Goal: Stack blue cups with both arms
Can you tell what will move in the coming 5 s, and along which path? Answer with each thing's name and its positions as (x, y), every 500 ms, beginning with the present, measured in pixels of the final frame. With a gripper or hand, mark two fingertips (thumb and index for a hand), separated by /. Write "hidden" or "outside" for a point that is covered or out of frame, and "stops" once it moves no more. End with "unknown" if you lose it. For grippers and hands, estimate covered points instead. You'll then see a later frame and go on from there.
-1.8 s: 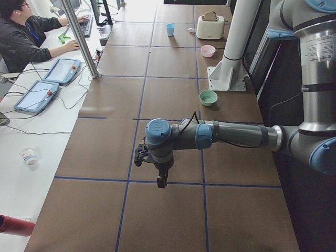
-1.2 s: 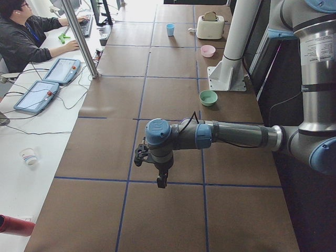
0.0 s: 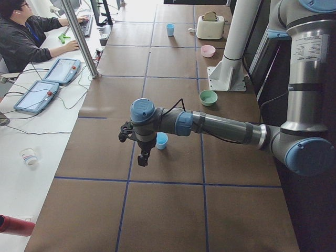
light blue cup: (161, 141) (161, 141) (161, 141) (161, 140) (161, 137) (161, 133) (159, 105) (160, 78) (162, 70) stops
robot's left gripper: (148, 161)/(153, 144) (153, 154)/(156, 139) (157, 154)/(159, 139) (161, 154)/(162, 141) (163, 146)/(163, 145) (161, 138)/(161, 138) (158, 105)/(158, 105) (162, 74)/(162, 74) (165, 73)/(165, 73) (165, 76)/(164, 72) (165, 77)/(164, 68)

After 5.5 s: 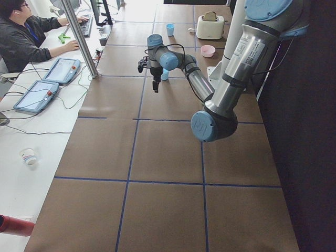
light blue cup: (170, 29) (170, 29) (170, 29) (170, 29) (170, 29) (170, 29) (168, 29) (166, 29) (164, 28) (164, 36) (165, 47)
hand on the left: (75, 41)/(80, 43) (75, 41)/(80, 43) (75, 41)/(80, 43) (74, 39)/(79, 42) (65, 34)/(69, 37) (54, 32)/(58, 35) (56, 35)/(60, 38) stops
hand on the right: (82, 22)/(88, 19) (82, 22)/(88, 19) (82, 22)/(88, 19) (77, 22)/(82, 20) (63, 25)/(67, 25) (51, 32)/(54, 35) stops
robot's left gripper: (152, 100)/(156, 90) (135, 146)/(142, 132) (154, 189)/(158, 169) (160, 192)/(163, 172) (159, 192)/(163, 172) (159, 191)/(163, 171) (159, 191)/(163, 171) (159, 191)/(163, 171) (158, 190)/(162, 170) stops
robot's right gripper: (172, 4)/(171, 0) (171, 4)/outside (170, 4)/(169, 1) (168, 14)/(167, 10) (168, 23)/(168, 19) (170, 27)/(169, 23) (171, 29)/(170, 26) (170, 29)/(170, 28) (166, 27)/(166, 27) (162, 38)/(162, 38) (166, 55)/(166, 55)

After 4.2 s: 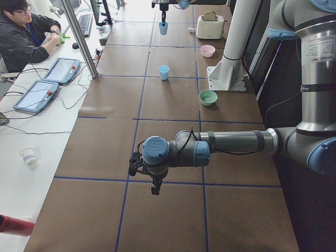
light blue cup: (163, 28) (164, 39) (165, 50) (166, 61) (165, 64) (164, 67) (164, 70) stops
robot's left gripper: (158, 190)/(162, 170) (157, 188)/(161, 168) (158, 188)/(161, 168) (158, 189)/(161, 169) (158, 189)/(162, 169) (158, 189)/(162, 169) (158, 190)/(162, 170) (153, 186)/(158, 167) (150, 182)/(155, 163) (154, 185)/(157, 165) (154, 185)/(158, 166)
robot's right gripper: (164, 28)/(164, 28) (163, 44)/(163, 43) (167, 58)/(167, 58) (167, 60)/(167, 60) (166, 62)/(166, 61) (165, 64)/(168, 60) (160, 58)/(163, 52) (151, 36)/(151, 31) (159, 16)/(157, 12) (171, 9)/(170, 5) (173, 9)/(172, 5)

